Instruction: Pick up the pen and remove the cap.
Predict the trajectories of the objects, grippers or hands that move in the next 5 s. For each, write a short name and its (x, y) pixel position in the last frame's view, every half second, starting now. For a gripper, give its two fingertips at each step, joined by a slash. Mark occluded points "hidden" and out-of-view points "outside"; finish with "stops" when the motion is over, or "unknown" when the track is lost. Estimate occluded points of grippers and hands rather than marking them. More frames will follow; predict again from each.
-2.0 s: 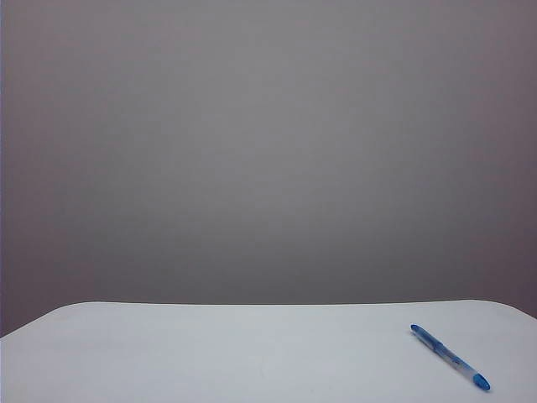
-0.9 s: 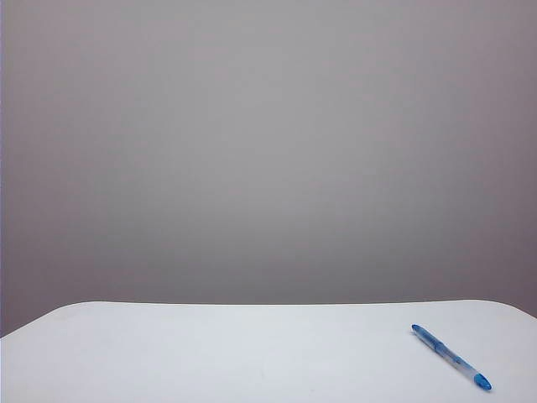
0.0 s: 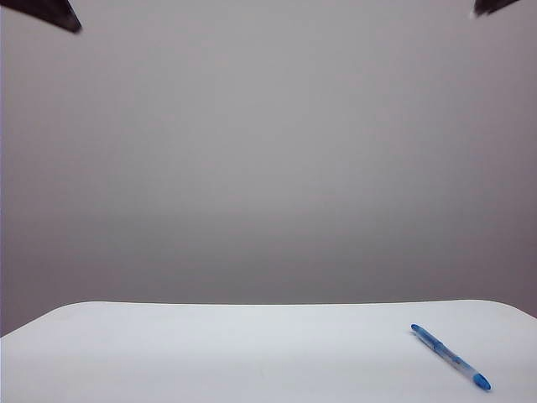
blue pen: (450, 357) (450, 357) (450, 357) (450, 357) (450, 357) (453, 356) (453, 356) (359, 215) (318, 39) (277, 10) (257, 2)
clear and blue pen cap: (426, 338) (426, 338) (426, 338) (426, 338) (426, 338) (423, 338) (418, 338) (337, 199) (302, 19) hidden hidden
robot's left gripper: (75, 34)/(78, 33) (129, 143)/(132, 142) (119, 187)/(139, 182) (100, 190)/(121, 188) (105, 186)/(126, 184) (105, 186)/(126, 184) (116, 182)/(136, 179) (171, 141)/(200, 121) (225, 41)/outside (249, 5)/outside outside
robot's right gripper: (473, 13)/(481, 12) (436, 145)/(449, 143) (424, 250)/(464, 246) (436, 316)/(474, 313) (433, 330)/(472, 328) (431, 356)/(458, 353) (441, 358)/(444, 358) (351, 210)/(353, 211) (312, 26)/(313, 29) outside outside

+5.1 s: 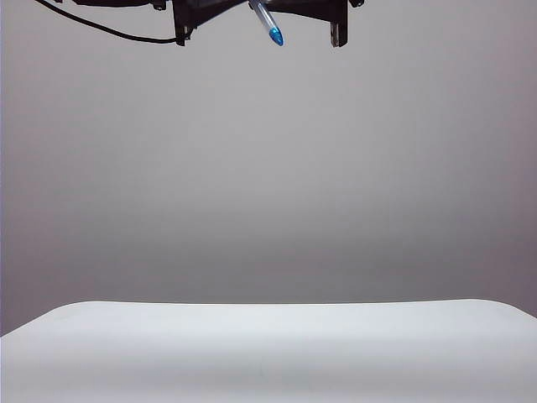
blue pen: (255, 2) (252, 11) (261, 1) (262, 0) (264, 6) (288, 56) (355, 173) (396, 270) (450, 329) (460, 357) (452, 371)
clear and blue pen cap: hidden hidden hidden hidden hidden hidden (157, 146) (141, 245) (111, 334) (120, 342) (137, 358)
robot's left gripper: outside outside outside outside outside outside (162, 169)/(168, 166) (142, 270)/(150, 269) (109, 355)/(116, 357) (116, 362)/(123, 365) (101, 361)/(152, 378)
robot's right gripper: outside outside/(254, 9) outside/(249, 6) outside (247, 2)/(248, 7) (258, 48)/(259, 52) (342, 195)/(344, 196) (376, 279)/(379, 280) (441, 343)/(444, 342) (446, 370)/(454, 369) (414, 361)/(448, 358)

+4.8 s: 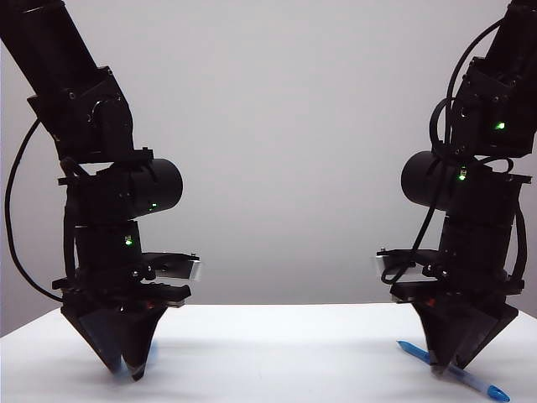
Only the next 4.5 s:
robot's left gripper: (109, 371)/(131, 378) (85, 353)/(137, 369) (66, 148)/(118, 153) outside outside outside outside outside outside unknown
robot's right gripper: (437, 370)/(453, 367) (396, 321)/(430, 322) (409, 165)/(429, 172) outside outside outside outside outside outside unknown

